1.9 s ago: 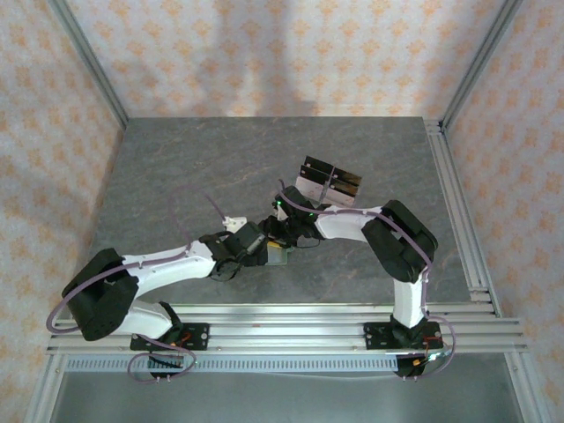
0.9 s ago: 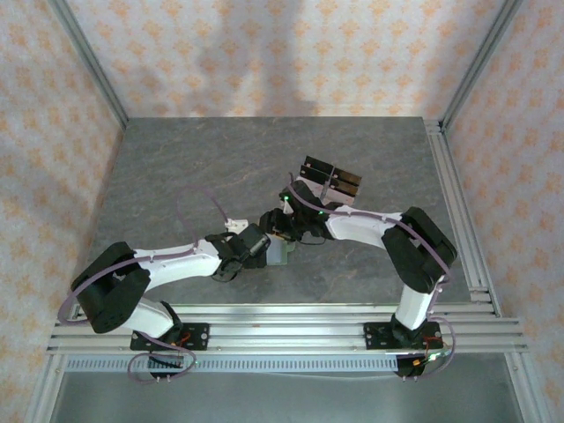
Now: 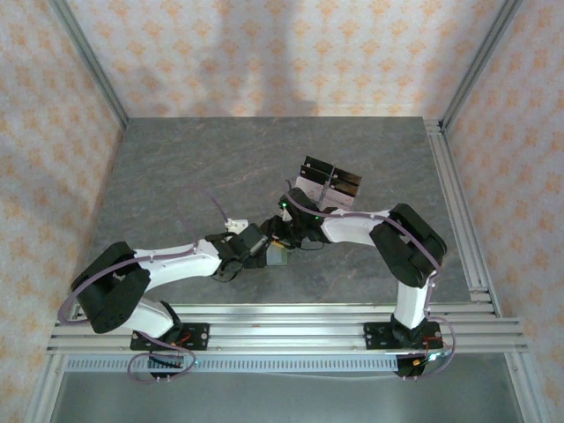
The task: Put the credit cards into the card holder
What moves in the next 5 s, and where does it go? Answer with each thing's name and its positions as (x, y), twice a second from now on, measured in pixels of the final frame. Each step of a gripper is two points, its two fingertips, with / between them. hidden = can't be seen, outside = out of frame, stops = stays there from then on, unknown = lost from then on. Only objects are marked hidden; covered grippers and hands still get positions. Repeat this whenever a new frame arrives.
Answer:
pink credit card: (338, 200) (338, 200) (338, 200) hidden hidden (337, 208) (337, 208) (339, 209) (334, 210) (330, 211) (327, 211)
robot's left gripper: (226, 254)/(258, 253) (222, 248)/(254, 245) (199, 255)/(231, 249) (195, 247)/(229, 239) (212, 202)/(247, 188) (224, 190)/(256, 168) (236, 187)/(268, 164) (239, 185)/(271, 162) (245, 186)/(276, 164) (253, 186)/(284, 164) (253, 186)/(284, 163)
robot's right gripper: (261, 237)/(272, 242) (249, 232)/(260, 236) (235, 239)/(247, 242) (251, 211)/(265, 214) (307, 190)/(323, 188) (326, 200)/(340, 194) (331, 203)/(344, 197) (332, 207)/(343, 202) (333, 207)/(337, 205) (329, 209)/(334, 206) (326, 207)/(326, 207)

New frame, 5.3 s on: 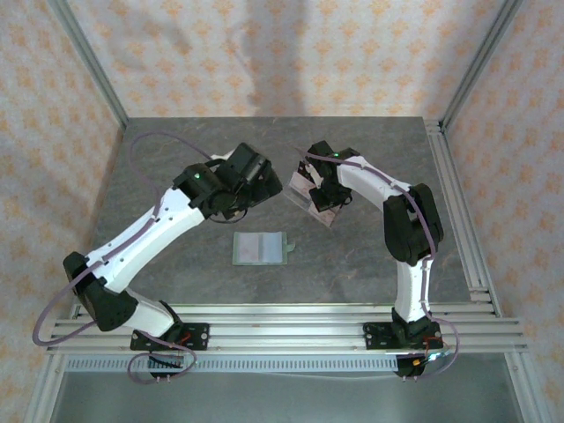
pink credit card: (325, 211) (328, 205) (326, 204) (287, 217) (274, 237) (271, 239) (267, 241) (265, 242) (264, 244) stops
robot's left gripper: (239, 202)/(271, 184) (211, 221)/(245, 211) (206, 226)/(240, 221) (206, 236)/(239, 234) (211, 242)/(242, 242) (209, 247)/(240, 247) stops
robot's right gripper: (325, 207)/(326, 207) (323, 200)/(323, 200) (317, 196)/(317, 196) (293, 214)/(293, 214) (278, 236)/(279, 236) (276, 238)/(276, 238) (273, 241)/(273, 241) (271, 240)/(271, 240) (271, 243)/(271, 243) stops

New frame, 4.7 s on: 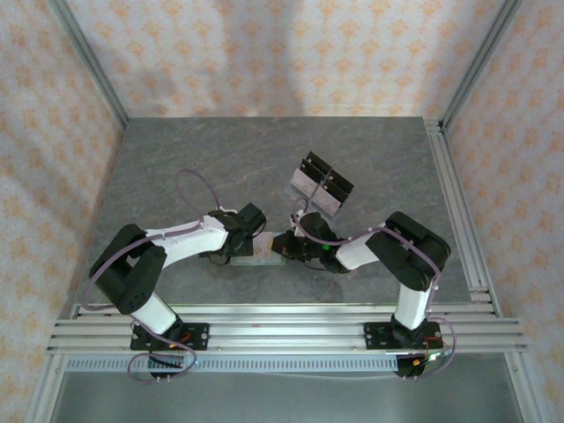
pink credit card: (264, 246) (262, 247) (258, 247) (256, 247) (254, 248) (253, 248) (251, 248) stops
robot's left gripper: (209, 248)/(240, 247) (209, 248)/(240, 247) (209, 248)/(240, 247) (198, 240)/(231, 235) (188, 250)/(220, 246) (186, 255)/(218, 252) stops
robot's right gripper: (270, 246)/(270, 246) (269, 247)/(269, 247) (263, 247)/(263, 247) (260, 245)/(263, 247) (262, 245)/(272, 247) (269, 242)/(269, 242) (262, 248)/(264, 249) (254, 249)/(256, 249) (253, 241)/(254, 241) (259, 246)/(260, 246) (259, 249)/(260, 249)

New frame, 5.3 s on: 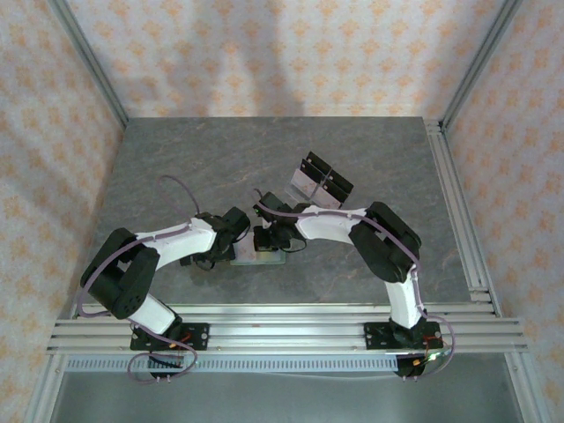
robot's left gripper: (188, 256)/(219, 253) (187, 256)/(219, 253) (192, 249)/(224, 243) (199, 251)/(230, 246) (200, 252)/(232, 248) (201, 252)/(233, 249) (205, 248)/(238, 245) (218, 248)/(251, 247) (218, 248)/(251, 248) (216, 255)/(249, 255) (225, 253)/(257, 256)
robot's right gripper: (258, 248)/(258, 248) (256, 246)/(261, 246) (265, 236)/(277, 235) (265, 237)/(278, 235) (264, 238)/(277, 236) (261, 243)/(273, 241) (255, 245)/(267, 245) stops

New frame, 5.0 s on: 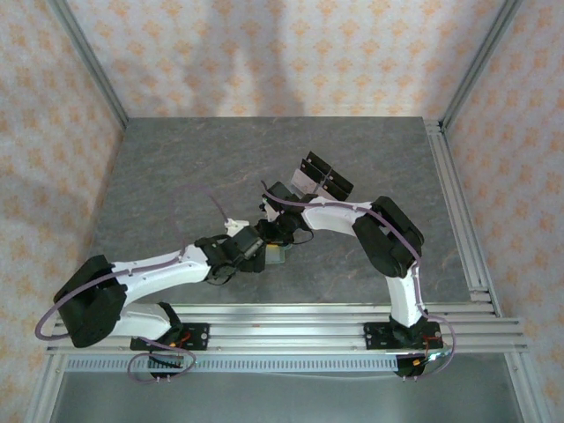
robot's left gripper: (225, 253)/(257, 256) (225, 252)/(257, 256) (224, 252)/(255, 255) (223, 252)/(255, 255) (223, 251)/(255, 254) (223, 251)/(255, 254) (216, 242)/(249, 241) (206, 247)/(240, 243) (203, 245)/(237, 240) (197, 240)/(230, 233) (197, 241)/(230, 235)
robot's right gripper: (254, 245)/(266, 245) (254, 245)/(266, 245) (255, 240)/(267, 241) (261, 235)/(273, 237) (258, 239)/(270, 242) (257, 239)/(269, 242) (251, 236)/(263, 240) (229, 239)/(241, 242) (253, 202)/(265, 205) (317, 187)/(331, 185) (325, 197)/(336, 193)

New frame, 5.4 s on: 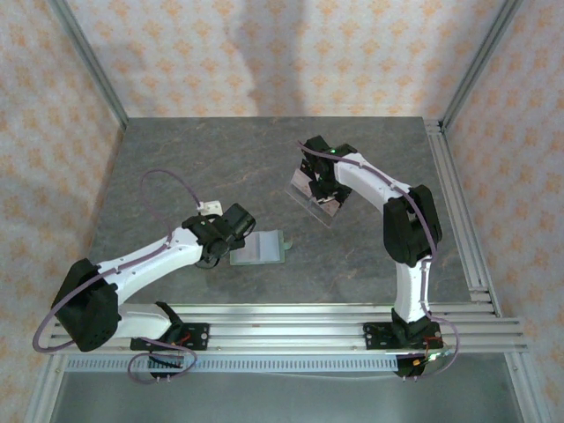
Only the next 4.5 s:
pink credit card: (327, 203) (325, 203) (323, 203) (314, 202) (299, 214) (284, 234) (276, 237) (268, 241) (264, 244) (262, 245)
robot's left gripper: (198, 240)/(231, 234) (198, 241)/(231, 235) (200, 241)/(233, 234) (200, 241)/(233, 236) (207, 244)/(239, 243) (208, 248)/(239, 247) stops
robot's right gripper: (325, 199)/(333, 196) (326, 199)/(329, 198) (324, 200)/(324, 200) (323, 192)/(323, 191) (297, 222)/(297, 222) (284, 230)/(284, 230) (279, 236)/(279, 236) (272, 240)/(273, 240) (269, 243)/(269, 243) (268, 244)/(268, 244)

